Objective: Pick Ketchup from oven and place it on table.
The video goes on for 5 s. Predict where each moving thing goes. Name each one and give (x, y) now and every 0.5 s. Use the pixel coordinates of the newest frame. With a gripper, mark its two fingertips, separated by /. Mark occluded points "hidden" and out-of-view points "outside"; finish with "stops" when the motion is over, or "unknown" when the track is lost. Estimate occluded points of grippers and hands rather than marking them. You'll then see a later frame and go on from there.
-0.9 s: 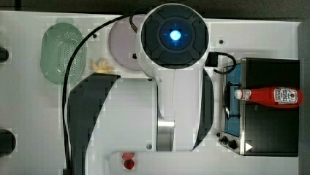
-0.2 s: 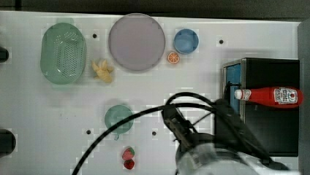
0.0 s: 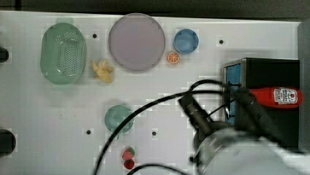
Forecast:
red ketchup bottle: (272, 97) (272, 97) (272, 97) (272, 98) (272, 99) (273, 97) (276, 96) (276, 96) (276, 95) hidden (138, 93)
gripper: (215, 139)/(192, 105) (252, 124)/(241, 93) (280, 117)/(274, 87) (289, 114)/(288, 87) (280, 113)/(282, 89) (284, 107)/(286, 83) (286, 106)/(289, 87) (289, 110)/(289, 91) (287, 96)/(282, 72) (223, 83)/(213, 62) (153, 77)/(140, 62)

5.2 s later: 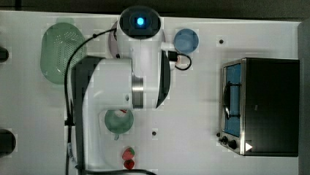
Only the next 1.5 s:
gripper: (146, 85)/(132, 71) (166, 101)/(156, 88) (170, 101)/(159, 86) (170, 103)/(157, 86)

